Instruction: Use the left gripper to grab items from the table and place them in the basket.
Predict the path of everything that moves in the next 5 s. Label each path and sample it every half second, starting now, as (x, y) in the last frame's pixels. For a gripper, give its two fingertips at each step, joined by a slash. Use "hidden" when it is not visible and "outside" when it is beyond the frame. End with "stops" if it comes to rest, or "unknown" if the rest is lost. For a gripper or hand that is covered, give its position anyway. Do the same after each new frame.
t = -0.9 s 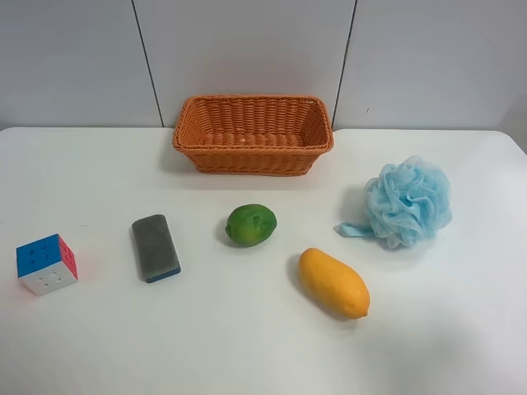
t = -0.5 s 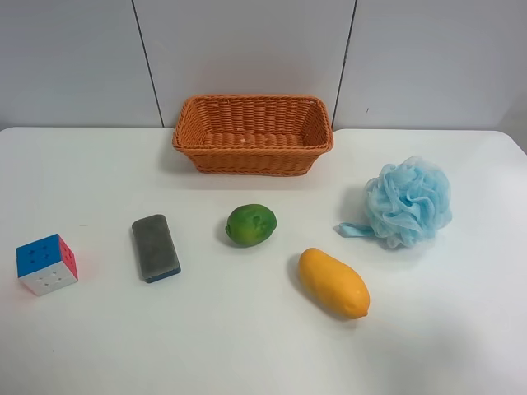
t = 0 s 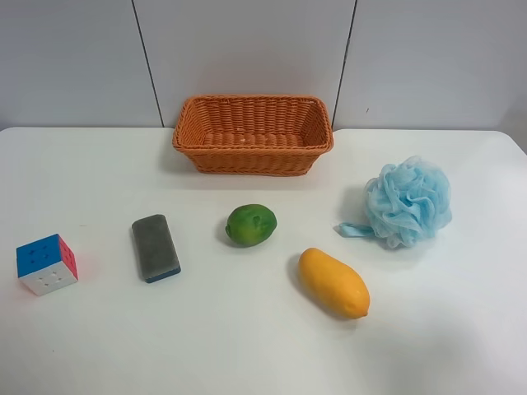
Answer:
gray and blue board eraser: (156, 248) (156, 248) (156, 248) (156, 248) (156, 248) (156, 248) (156, 247) (153, 230) (147, 162) (163, 113) (199, 116)
black robot gripper: outside outside (0, 171)/(77, 162) (73, 218)/(152, 207) (104, 243)/(176, 230) (122, 258)/(186, 245) (132, 259)/(182, 249) (133, 239)/(174, 230) (126, 171)/(170, 163) (142, 119)/(186, 115) (181, 119)/(218, 116)

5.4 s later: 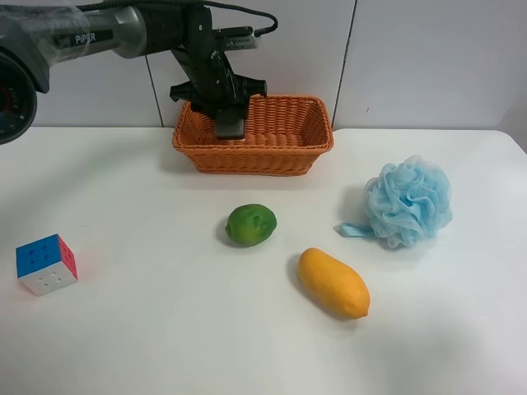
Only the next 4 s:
gray and blue board eraser: (231, 119) (235, 134) (236, 140) stops
black robot gripper: (215, 119)/(246, 118) (206, 121)/(253, 118) (175, 100)/(235, 96) (137, 77)/(206, 78) outside outside outside outside outside

